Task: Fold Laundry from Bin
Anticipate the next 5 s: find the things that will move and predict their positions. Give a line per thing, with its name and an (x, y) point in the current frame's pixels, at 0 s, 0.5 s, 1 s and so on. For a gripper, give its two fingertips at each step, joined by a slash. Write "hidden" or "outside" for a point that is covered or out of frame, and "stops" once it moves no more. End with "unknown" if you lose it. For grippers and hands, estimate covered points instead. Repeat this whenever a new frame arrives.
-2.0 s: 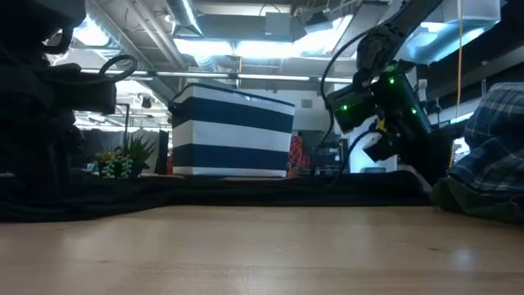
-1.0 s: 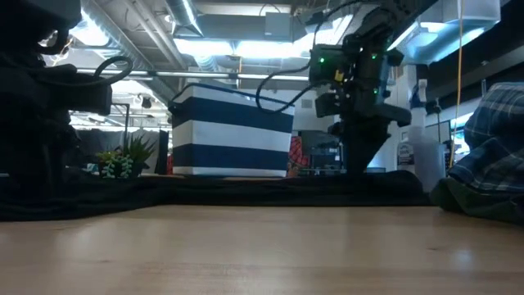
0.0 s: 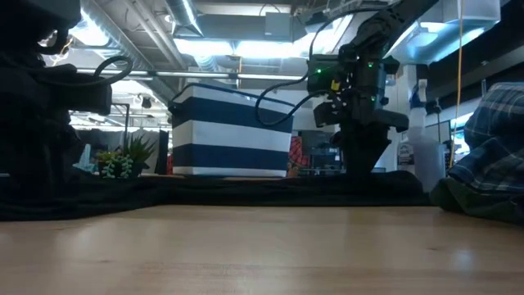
black shirt: (201, 193) (201, 193) (202, 193) (204, 192) (207, 192) (209, 193) (209, 193) (209, 193) (209, 193) (209, 193) (219, 190)
robot's left gripper: (45, 210)/(33, 212) (47, 210)/(35, 212) (47, 210)/(35, 211) (47, 210)/(36, 211) (47, 210)/(36, 211) (46, 210)/(35, 211) (49, 204)/(37, 205) (60, 189)/(48, 190) (64, 187)/(53, 189) (86, 169)/(76, 169) (166, 133)/(164, 128)
robot's right gripper: (357, 175)/(351, 176) (360, 175)/(350, 177) (375, 169)/(374, 169) (435, 136)/(435, 136) (489, 114)/(489, 114) (477, 108)/(466, 112) (353, 117)/(346, 120) (384, 172)/(372, 171) (407, 184)/(393, 180) (416, 180)/(416, 180) (388, 152)/(388, 152)

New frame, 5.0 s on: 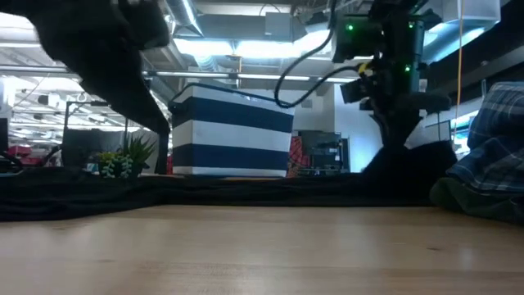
black shirt: (219, 190) (236, 184) (250, 179) (250, 179) (250, 179) (250, 177) (243, 175) (231, 172) (219, 169) (205, 182) (191, 196)
robot's left gripper: (166, 133)/(164, 128) (180, 174)/(180, 176) (157, 191)/(159, 200) (167, 185)/(170, 190) (173, 180)/(181, 183) (152, 179)/(161, 185) (156, 183)/(159, 184) (147, 146)/(147, 146) (115, 122)/(115, 122) (107, 137)/(107, 137) (53, 137)/(29, 118)
robot's right gripper: (388, 152)/(388, 152) (371, 126)/(371, 126) (368, 117)/(368, 117) (369, 118)/(369, 118) (372, 118)/(372, 118) (368, 117)/(368, 117) (360, 107)/(360, 107) (379, 112)/(379, 112) (399, 123)/(399, 123) (435, 164)/(434, 164) (448, 160)/(430, 169)

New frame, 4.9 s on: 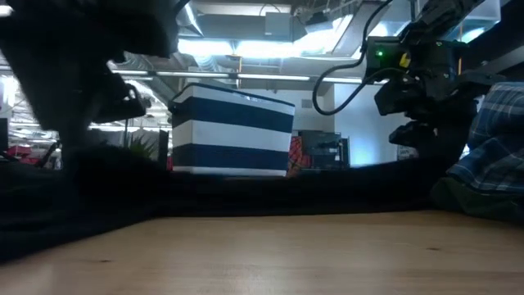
black shirt: (192, 196) (183, 198) (180, 199) (178, 199) (173, 199) (170, 199) (168, 199) (168, 199) (166, 201) (165, 207) (174, 223)
robot's left gripper: (69, 138)/(53, 125) (119, 120)/(110, 114) (125, 179)/(122, 180) (124, 184)/(122, 185) (88, 208)/(86, 209) (73, 210)/(69, 211) (94, 190)/(90, 190) (110, 151)/(107, 147) (91, 182)/(87, 181) (78, 209)/(72, 208) (135, 173)/(128, 167)
robot's right gripper: (445, 161)/(431, 168) (411, 141)/(396, 147) (351, 160)/(352, 159) (354, 188)/(354, 188) (363, 186)/(363, 185) (369, 182)/(370, 182) (335, 145)/(336, 146) (273, 92)/(273, 92) (273, 129)/(273, 129) (334, 187)/(334, 187) (312, 182)/(313, 182)

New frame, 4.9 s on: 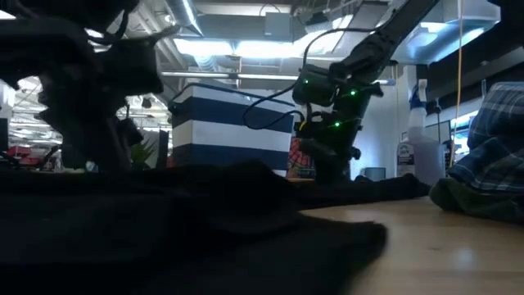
black shirt: (172, 223) (180, 225) (180, 225) (180, 225) (180, 225) (180, 225) (180, 225) (171, 211) (159, 194) (147, 176) (149, 165)
robot's left gripper: (122, 183)/(116, 179) (159, 151)/(155, 147) (71, 179)/(58, 177) outside outside outside outside outside (31, 98)/(31, 98) (76, 99)/(75, 99) (100, 96)/(100, 96)
robot's right gripper: (317, 187)/(317, 186) (299, 156)/(299, 156) (283, 142)/(283, 142) (270, 130)/(270, 129) (269, 130)/(270, 130) (268, 128)/(268, 128) (265, 125)/(265, 125) (267, 121)/(267, 121) (296, 96)/(292, 96) (413, 156)/(307, 128) (320, 220)/(264, 150)

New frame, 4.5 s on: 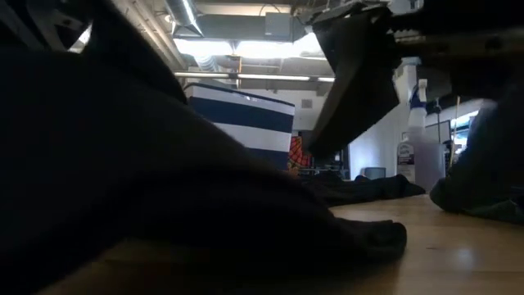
black shirt: (147, 176) (149, 165) (150, 154) (151, 143) (154, 155) (157, 167) (160, 179) stops
robot's left gripper: (76, 99)/(75, 99) (100, 96)/(100, 96) (84, 60)/(84, 60) outside outside outside outside (15, 125)/(9, 127) (97, 82)/(87, 82) (148, 118)/(141, 121) (150, 130)/(142, 139)
robot's right gripper: (413, 156)/(307, 128) (320, 220)/(264, 150) (279, 194)/(264, 166) (256, 104)/(256, 104) (212, 105)/(212, 105) (210, 135)/(210, 135) (214, 162)/(214, 162) stops

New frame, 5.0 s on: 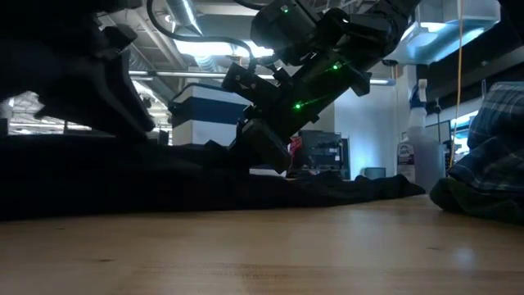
robot's left gripper: (150, 130)/(142, 139) (104, 126)/(102, 135) (105, 70)/(98, 76) (78, 149)/(53, 160) (145, 155)/(134, 166) (135, 135)/(130, 145) (99, 122)/(97, 132) (91, 91)/(91, 99) (74, 98)/(68, 106) outside outside
robot's right gripper: (214, 163)/(214, 162) (214, 163)/(214, 162) (214, 163)/(214, 162) (214, 163)/(214, 162) (212, 163)/(214, 159) (218, 161)/(222, 153) (228, 162)/(231, 154) (265, 119)/(267, 111) (283, 110)/(285, 105) (230, 95)/(234, 94) (281, 158)/(282, 156)

